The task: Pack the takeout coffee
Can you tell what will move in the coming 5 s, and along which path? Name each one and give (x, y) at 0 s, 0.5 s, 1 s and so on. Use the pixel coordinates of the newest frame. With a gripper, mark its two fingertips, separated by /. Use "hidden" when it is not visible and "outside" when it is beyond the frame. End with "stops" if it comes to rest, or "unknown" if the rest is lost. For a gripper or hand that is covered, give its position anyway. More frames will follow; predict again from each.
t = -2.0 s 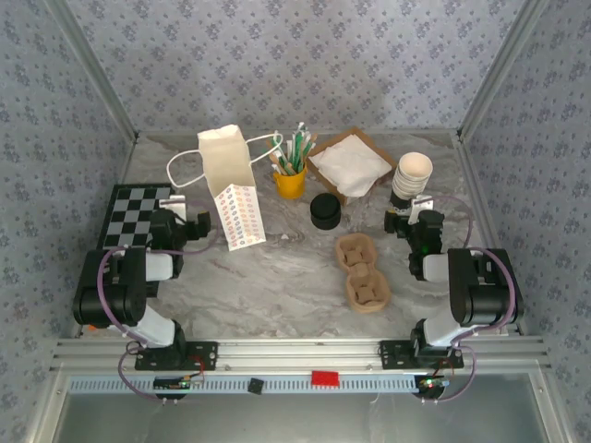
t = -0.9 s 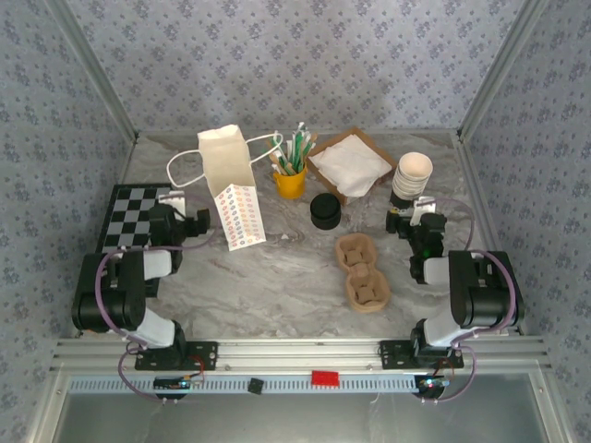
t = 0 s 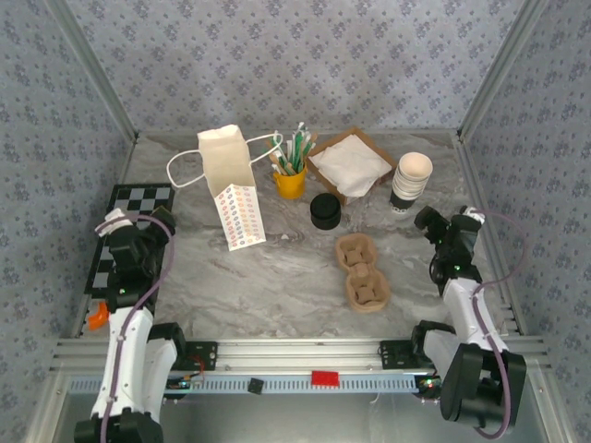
paper coffee cup: (413, 173) (413, 173) (413, 173) (412, 173) (414, 168) (419, 157) (400, 156) (349, 176) (326, 210) (352, 200) (355, 200)
robot's left gripper: (129, 234)/(156, 213) (143, 219)/(174, 201) (229, 187)/(267, 193) (269, 184)/(305, 194) (273, 179)/(309, 190) (277, 175)/(313, 186) (261, 178)/(298, 189) (225, 197)/(264, 203) (219, 206)/(258, 208) (227, 206)/(264, 208) (228, 206)/(265, 208)
robot's right gripper: (428, 212)/(453, 232) (434, 202)/(463, 224) (432, 174)/(456, 190) (424, 169)/(436, 177) (430, 169)/(430, 169) (435, 163)/(435, 163) (436, 147)/(437, 147) (365, 171)/(365, 171) (344, 202)/(345, 202) (372, 194)/(372, 194) (376, 195)/(376, 195)

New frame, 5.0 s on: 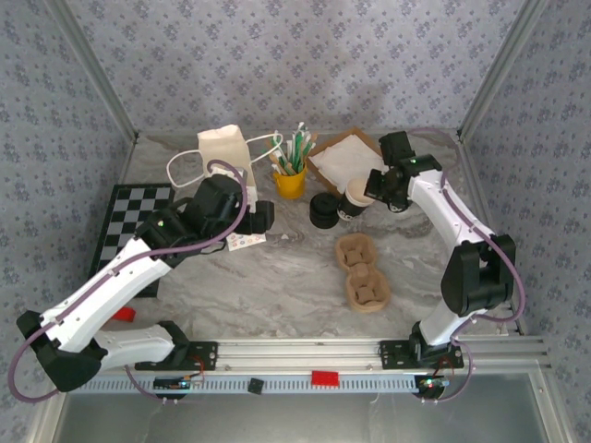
paper coffee cup: (355, 200) (359, 201) (359, 207) (364, 209) (370, 211) stops
robot's left gripper: (228, 206)/(265, 208) (229, 205)/(266, 208) (232, 205)/(269, 207) (232, 204)/(269, 206) (232, 204)/(269, 206) (222, 204)/(259, 205) (232, 218)/(266, 223) (241, 218)/(275, 224) stops
robot's right gripper: (376, 195)/(376, 195) (379, 195)/(379, 195) (376, 200)/(376, 200) (387, 206)/(387, 207) (386, 203)/(394, 206) (349, 193)/(373, 193) (313, 205)/(343, 203) (314, 204)/(340, 205) (314, 202)/(339, 203) (315, 201)/(337, 202) (316, 196)/(339, 197)

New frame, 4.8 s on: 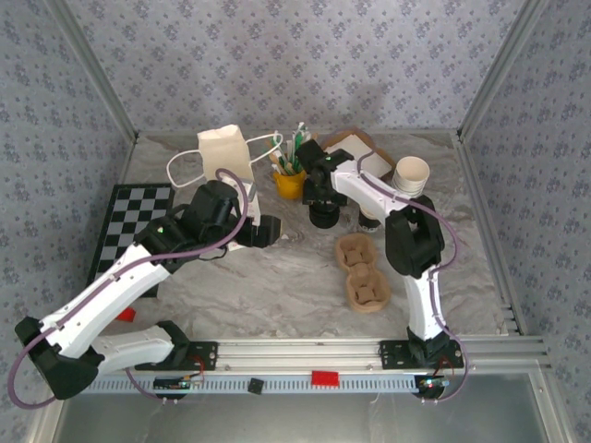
paper coffee cup: (371, 211) (371, 211) (371, 211) (371, 211) (371, 211) (371, 211) (371, 211) (371, 214) (374, 221) (377, 225) (377, 225)
black cup lid: (324, 203) (327, 190) (364, 196) (372, 202) (372, 204) (372, 204) (373, 204) (372, 207) (375, 215) (378, 220) (378, 220)
robot's left gripper: (241, 217)/(275, 224) (248, 216)/(282, 224) (265, 218)/(298, 228) (271, 216)/(303, 226) stops
robot's right gripper: (314, 200)/(337, 201) (323, 193)/(347, 195) (362, 193)/(387, 198) (364, 198)/(388, 203) (364, 199)/(389, 203) (363, 200)/(389, 203) (363, 200)/(387, 203) (362, 202)/(385, 205) (367, 218)/(391, 220) (366, 216)/(396, 220) (373, 208)/(396, 214)

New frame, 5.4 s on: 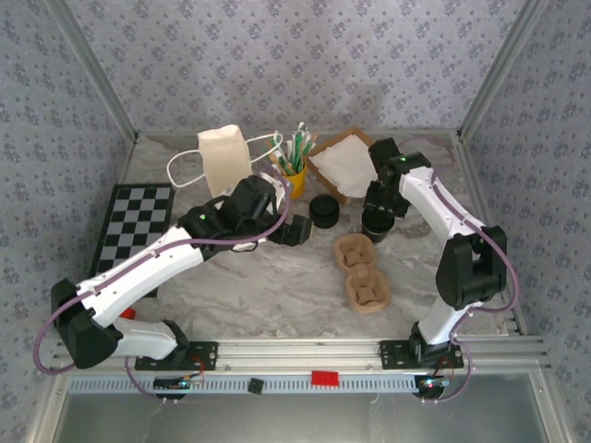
robot's left gripper: (273, 214)/(306, 225) (275, 215)/(307, 225) (276, 214)/(308, 224) (275, 213)/(307, 223) (274, 214)/(307, 224) (274, 213)/(306, 224) (274, 213)/(306, 223) (275, 224)/(307, 232) (276, 235)/(309, 240) stops
robot's right gripper: (374, 208)/(392, 213) (372, 209)/(393, 215) (371, 212)/(394, 219) (376, 219)/(389, 222) (379, 221)/(386, 223) (380, 221)/(388, 223) (376, 214)/(391, 218) (365, 237)/(387, 238) (355, 271)/(373, 266) (356, 272)/(371, 268) (353, 273)/(369, 269)

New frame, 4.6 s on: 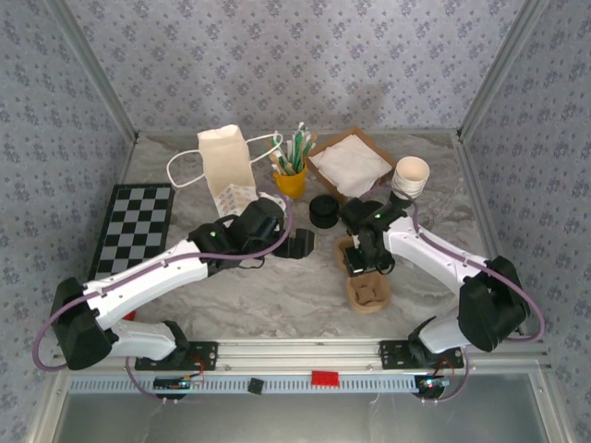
brown pulp cup carrier: (362, 271) (362, 271) (362, 271) (366, 265) (363, 261) (362, 270) (362, 271) (362, 271) (363, 268) (364, 262) (364, 251)
robot's left gripper: (275, 233)/(308, 238) (276, 232)/(309, 236) (276, 232)/(309, 236) (275, 231)/(308, 236) (271, 228)/(305, 233) (270, 229)/(303, 234) (270, 229)/(303, 233) (269, 229)/(302, 234) (265, 232)/(299, 237) (245, 224)/(282, 221) (174, 191)/(205, 178)
robot's right gripper: (356, 273)/(371, 269) (353, 273)/(369, 269) (356, 272)/(368, 270) (361, 265)/(373, 264) (356, 262)/(368, 261) (354, 263)/(367, 263) (355, 271)/(371, 270) (354, 271)/(368, 269) (357, 270)/(367, 269) (358, 258)/(368, 257) (359, 250)/(369, 249)

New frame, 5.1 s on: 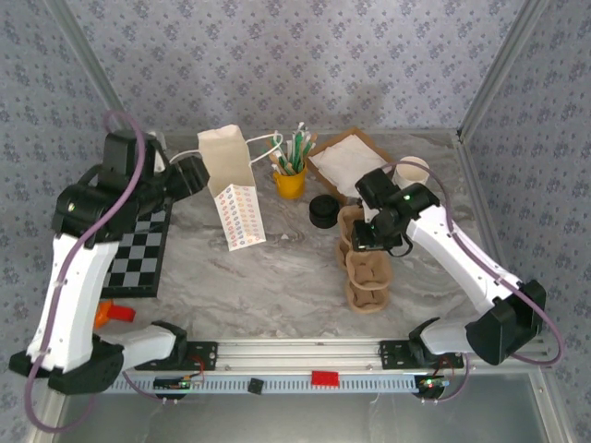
brown pulp cup carrier: (364, 247) (359, 241) (358, 240) (360, 242) (380, 243) (386, 229) (362, 207) (321, 194) (306, 193) (299, 195) (292, 197)
paper bag with handles: (232, 188) (232, 188) (233, 190) (243, 209) (274, 227) (284, 230) stops
robot's left gripper: (172, 185)/(201, 172) (190, 178)/(210, 170) (206, 169)/(207, 169) (213, 186)/(213, 186) (248, 207)/(248, 207) (254, 213)/(255, 213) (255, 213)/(259, 212) (256, 213)/(256, 212) (256, 210)/(256, 210) (259, 208)/(259, 208) (260, 204)/(260, 204)
robot's right gripper: (359, 247)/(369, 246) (355, 242)/(366, 242) (353, 240)/(364, 240) (355, 243)/(365, 243) (377, 244)/(387, 245) (384, 230)/(393, 232) (360, 205)/(369, 207) (316, 193)/(325, 195) (289, 186)/(298, 188) (293, 180)/(301, 182) (292, 191)/(300, 192)

